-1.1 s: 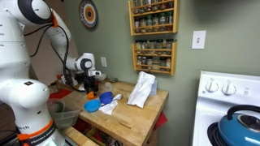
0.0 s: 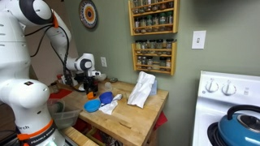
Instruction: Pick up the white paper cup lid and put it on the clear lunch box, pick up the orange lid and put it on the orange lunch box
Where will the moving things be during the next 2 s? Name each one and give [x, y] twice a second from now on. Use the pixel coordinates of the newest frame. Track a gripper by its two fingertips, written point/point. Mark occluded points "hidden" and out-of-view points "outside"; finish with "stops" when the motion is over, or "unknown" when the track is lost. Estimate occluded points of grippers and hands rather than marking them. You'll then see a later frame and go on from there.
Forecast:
gripper: [95, 96]/[88, 95] [95, 96]/[88, 95] [95, 95]/[88, 94] [95, 88]/[88, 87] [92, 78]/[84, 78]

